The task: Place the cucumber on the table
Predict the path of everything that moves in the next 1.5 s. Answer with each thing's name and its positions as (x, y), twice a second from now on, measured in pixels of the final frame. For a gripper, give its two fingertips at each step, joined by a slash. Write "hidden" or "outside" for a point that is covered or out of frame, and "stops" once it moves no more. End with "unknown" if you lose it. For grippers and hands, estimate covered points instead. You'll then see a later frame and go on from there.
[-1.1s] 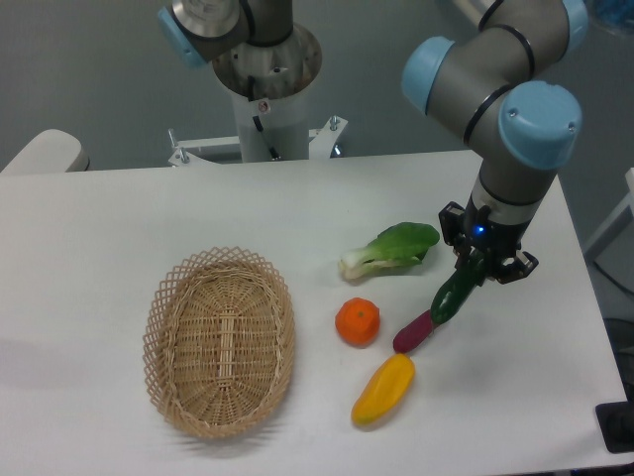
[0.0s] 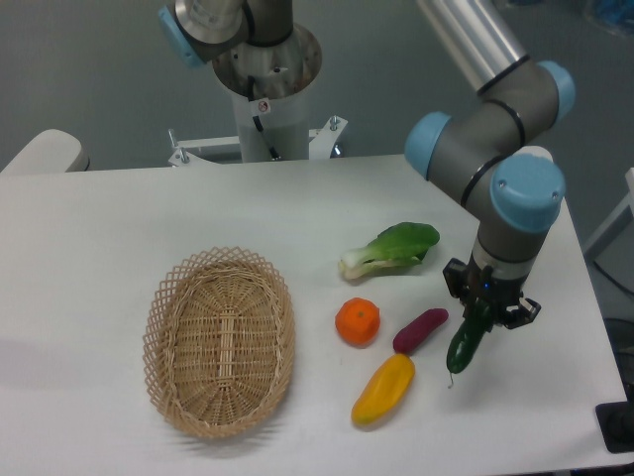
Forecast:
green cucumber: (469, 336) (477, 353) (483, 349) (490, 350)
gripper: (490, 326)/(472, 316) (492, 343)/(474, 335) (501, 337)/(484, 328) (537, 345)/(484, 320)

